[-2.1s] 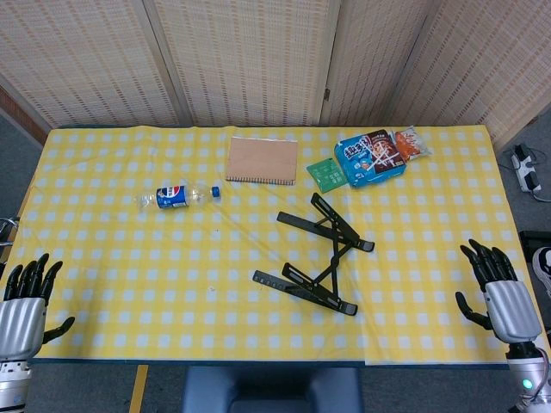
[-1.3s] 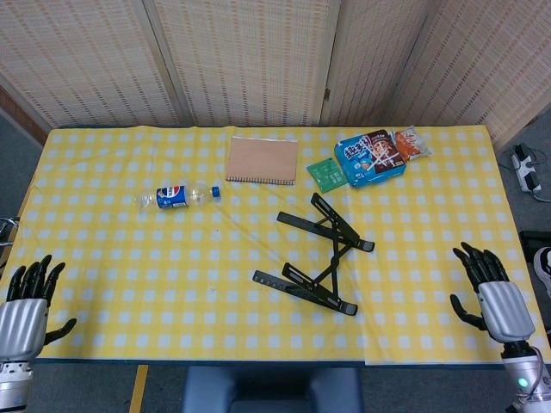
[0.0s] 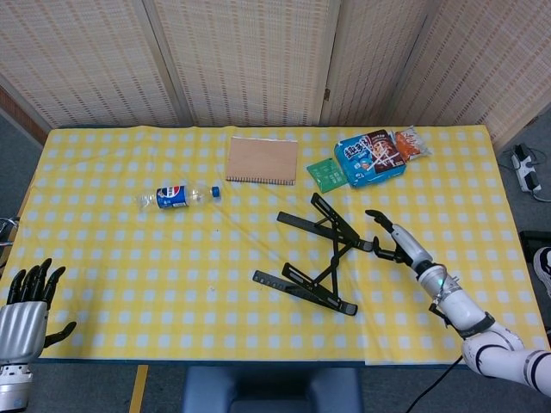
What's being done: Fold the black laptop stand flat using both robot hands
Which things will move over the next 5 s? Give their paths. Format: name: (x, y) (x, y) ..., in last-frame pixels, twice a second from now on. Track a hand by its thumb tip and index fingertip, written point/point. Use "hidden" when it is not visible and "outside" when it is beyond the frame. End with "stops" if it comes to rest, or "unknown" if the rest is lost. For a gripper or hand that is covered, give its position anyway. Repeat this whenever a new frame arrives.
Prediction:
black laptop stand: (317, 256) (317, 256) (314, 263) (301, 283) (287, 299) (283, 300) stops
left robot hand: (76, 323)/(65, 267) (74, 324)/(63, 268) (73, 322)/(63, 267) (75, 321)/(66, 267) (90, 321)/(86, 266) (123, 323)/(128, 268) (164, 334)/(177, 277) (203, 346)/(231, 304) (234, 346)/(263, 342) (258, 346)/(275, 348) (257, 336)/(268, 330)
right robot hand: (375, 237)/(365, 212) (358, 241)/(349, 212) (349, 252)/(337, 228) (343, 273)/(327, 249) (334, 281)/(315, 256) (342, 268)/(325, 240) (356, 257)/(339, 227) (351, 268)/(334, 241) (348, 271)/(332, 244) (345, 272)/(330, 247) (337, 278)/(320, 252)

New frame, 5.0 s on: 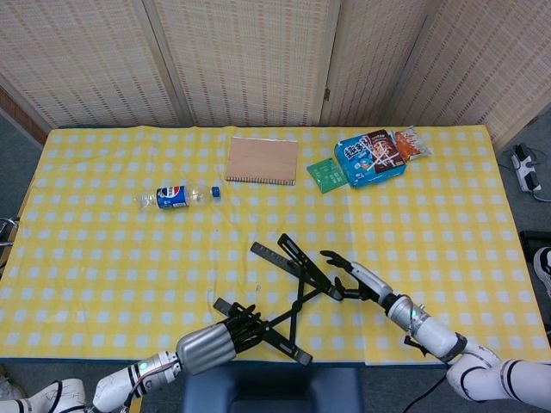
black laptop stand: (282, 299) (273, 294) (262, 288) (256, 286) (250, 285) (246, 285) (231, 283) (227, 282) (224, 284) (213, 290) (213, 293)
left robot hand: (257, 336)/(268, 330) (236, 317)/(248, 303) (215, 291)/(225, 276) (203, 283)/(214, 264) (204, 288)/(214, 271) (205, 290)/(212, 274) (190, 285)/(199, 264) (186, 283)/(198, 261) (189, 293)/(200, 273) (177, 289)/(189, 265) (155, 294)/(172, 260)
right robot hand: (337, 278)/(320, 252) (327, 289)/(310, 262) (323, 298)/(303, 273) (322, 302)/(302, 277) (323, 293)/(303, 265) (308, 293)/(289, 266) (299, 314)/(277, 288) (295, 320)/(273, 293) (292, 304)/(271, 278) (281, 320)/(259, 294) (303, 309)/(280, 278)

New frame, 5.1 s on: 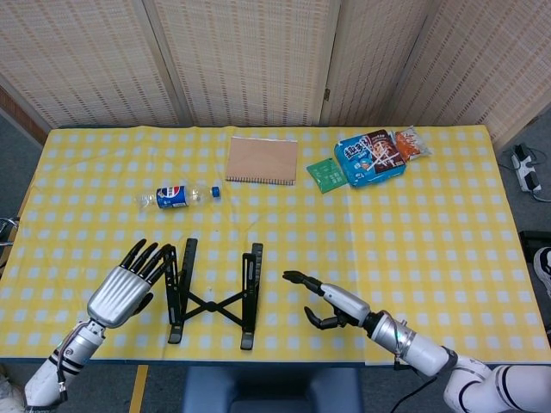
black laptop stand: (213, 293) (212, 294) (204, 298) stops
left robot hand: (152, 295)/(170, 260) (146, 304)/(149, 245) (150, 317)/(151, 259) (169, 335)/(176, 277) (174, 323)/(186, 268) (173, 319)/(185, 267) (168, 322)/(180, 275) (164, 326)/(176, 279) (162, 327)/(174, 279) (160, 326)/(172, 284) (160, 323)/(170, 296)
right robot hand: (306, 307)/(283, 275) (267, 297)/(255, 252) (244, 323)/(220, 275) (243, 358)/(214, 305) (247, 362)/(216, 309) (247, 362)/(216, 310) (245, 357)/(217, 309) (244, 349)/(218, 312) (244, 339)/(219, 318) (247, 340)/(218, 315) (248, 342)/(214, 308)

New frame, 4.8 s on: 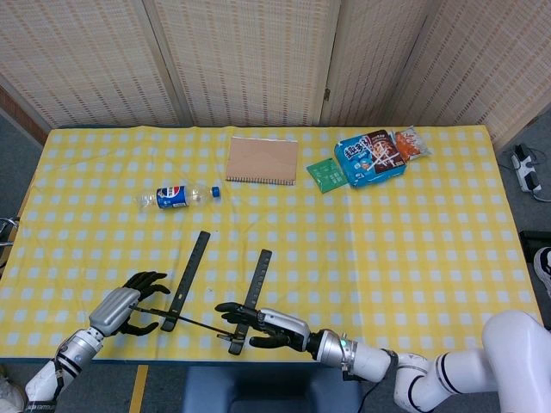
left robot hand: (158, 324)/(170, 293) (164, 323)/(170, 302) (165, 323)/(169, 307) (164, 323)/(165, 311) stops

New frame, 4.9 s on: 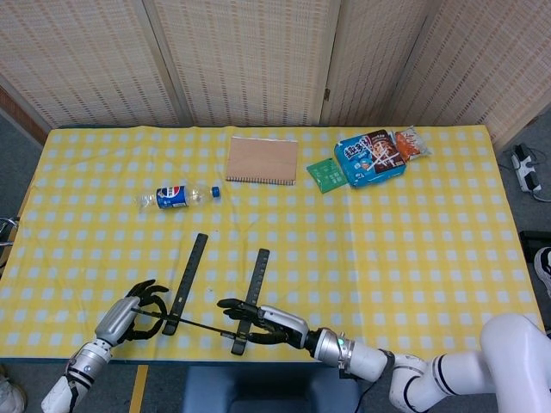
black laptop stand: (206, 302) (208, 301) (213, 299) (217, 295) (219, 295) (220, 295) (220, 295) (220, 295) (228, 299) stops
left robot hand: (162, 320)/(165, 316) (164, 319)/(173, 300) (167, 314)/(182, 280) (167, 297)/(183, 258) (159, 277)/(170, 244) (154, 273)/(167, 236) (164, 269)/(185, 226) (188, 267)/(215, 226) (197, 268)/(225, 228) stops
right robot hand: (246, 336)/(217, 304) (255, 329)/(224, 295) (279, 318)/(249, 268) (302, 315)/(279, 243) (303, 326)/(290, 245) (297, 329)/(278, 263) (286, 328)/(261, 286) (275, 324)/(255, 297) (278, 320)/(258, 296) (270, 324)/(248, 305) (263, 325)/(240, 307)

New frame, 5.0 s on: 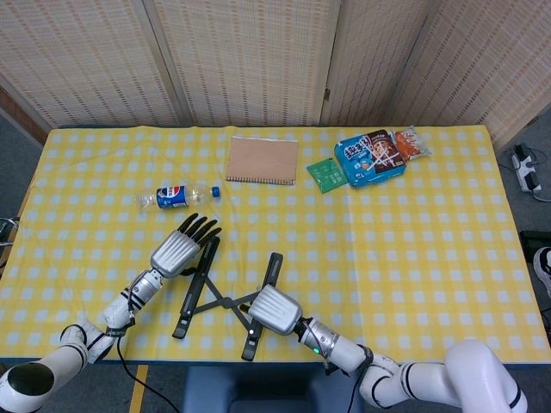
black laptop stand: (228, 299) (228, 299) (229, 299) (230, 300) (230, 300) (230, 300) (230, 300) (228, 300) (232, 300) (240, 294) (242, 293)
left robot hand: (195, 270)/(221, 229) (199, 273)/(226, 233) (205, 277)/(232, 238) (208, 280)/(234, 240) (191, 273)/(210, 226) (176, 268)/(189, 219) (170, 268)/(181, 218) (165, 268)/(176, 218) (162, 269)/(172, 218) (161, 269)/(170, 218) (142, 265)/(144, 211)
right robot hand: (263, 325)/(240, 307) (257, 323)/(236, 305) (252, 322)/(230, 305) (248, 321)/(224, 304) (246, 320)/(214, 306) (243, 321)/(201, 308) (244, 320)/(203, 308) (241, 319)/(199, 307) (239, 315)/(202, 306) (243, 310)/(204, 295) (273, 294)/(238, 265)

